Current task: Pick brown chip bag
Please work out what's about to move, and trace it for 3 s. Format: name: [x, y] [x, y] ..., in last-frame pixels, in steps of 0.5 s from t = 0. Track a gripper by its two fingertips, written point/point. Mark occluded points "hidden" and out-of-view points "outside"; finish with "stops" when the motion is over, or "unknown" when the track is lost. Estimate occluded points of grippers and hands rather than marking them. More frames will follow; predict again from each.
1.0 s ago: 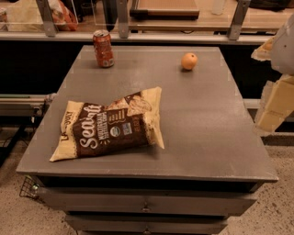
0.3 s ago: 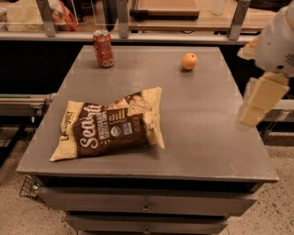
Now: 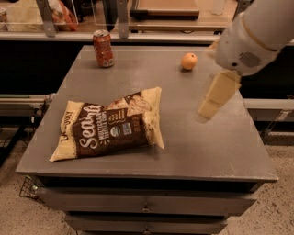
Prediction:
brown chip bag: [111, 127] [111, 127] [111, 127] [111, 127] [118, 120] [129, 110] [139, 100]
robot gripper: [200, 120]/[201, 107] [154, 118]/[156, 105] [125, 129]/[128, 114] [112, 136]/[116, 120] [115, 128]/[119, 115] [128, 113]/[131, 103] [141, 97]/[142, 92]

